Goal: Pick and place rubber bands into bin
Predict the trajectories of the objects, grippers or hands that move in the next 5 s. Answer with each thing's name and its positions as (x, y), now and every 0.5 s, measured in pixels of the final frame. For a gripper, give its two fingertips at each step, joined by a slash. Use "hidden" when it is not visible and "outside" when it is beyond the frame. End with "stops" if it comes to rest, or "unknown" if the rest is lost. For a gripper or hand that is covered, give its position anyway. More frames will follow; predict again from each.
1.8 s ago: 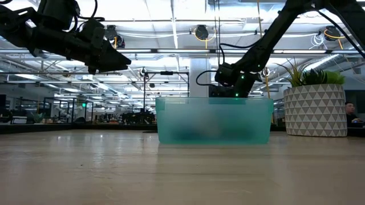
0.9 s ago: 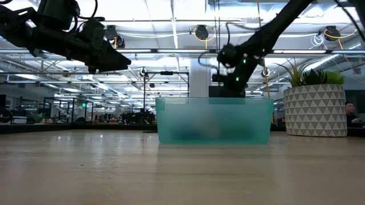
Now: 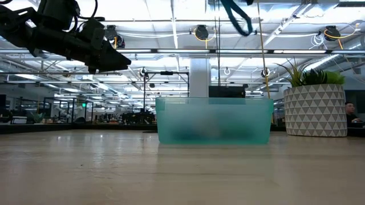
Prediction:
thick blue rubber band: (235, 11) (221, 56) (210, 95) (209, 113) (213, 122) (218, 128) stops
robot's left gripper: (129, 67)/(132, 62) (129, 67)/(132, 62) (128, 67)/(132, 63) (128, 67)/(132, 63) (128, 67)/(132, 63) (128, 67)/(132, 62) (129, 67)/(132, 61) (129, 69)/(131, 63) (133, 68)/(138, 63) (142, 99)/(150, 98) (146, 126)/(154, 126)
robot's right gripper: outside (203, 24)/(203, 24) (203, 91)/(203, 91) (209, 108)/(209, 107) (206, 104)/(206, 104) (204, 99)/(203, 99) (226, 67)/(225, 69) (255, 36)/(251, 40) (257, 37)/(254, 40) stops

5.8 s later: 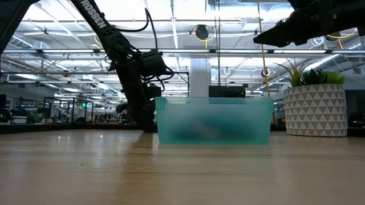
thin black rubber band: (153, 132) (154, 128) (159, 100) (178, 49) (194, 58) (200, 99) hidden hidden hidden hidden hidden
robot's left gripper: (145, 134)/(149, 134) (146, 133)/(147, 133) (155, 94)/(155, 94) (173, 27)/(173, 27) (189, 29)/(189, 29) (196, 93)/(196, 93) (194, 112)/(195, 111) (198, 108)/(199, 107) (197, 110)/(200, 106) (185, 64)/(188, 55) (152, 45)/(154, 36)
robot's right gripper: (258, 38)/(254, 41) (258, 38)/(254, 41) (258, 39)/(254, 42) (258, 39)/(254, 42) (258, 39)/(254, 42) (258, 39)/(254, 42) (258, 39)/(254, 42) (258, 39)/(254, 42) (258, 39)/(254, 42) (265, 34)/(261, 38) (276, 43)/(272, 47)

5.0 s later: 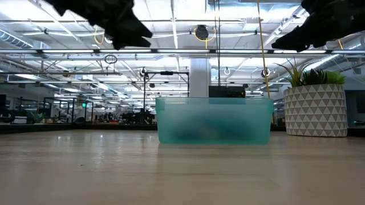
robot's left gripper: (152, 45)/(154, 36) (119, 39)/(118, 28) (104, 48)/(104, 39) (98, 47)/(97, 37) (101, 63)/(99, 54) (100, 69)/(99, 60) (100, 72)/(100, 65) stops
robot's right gripper: (276, 43)/(272, 47) (282, 40)/(278, 44) (291, 37)/(287, 42) (291, 39)/(287, 43) (284, 54)/(281, 59) (280, 61)/(277, 65) (279, 62)/(276, 66) (279, 54)/(276, 58) stops

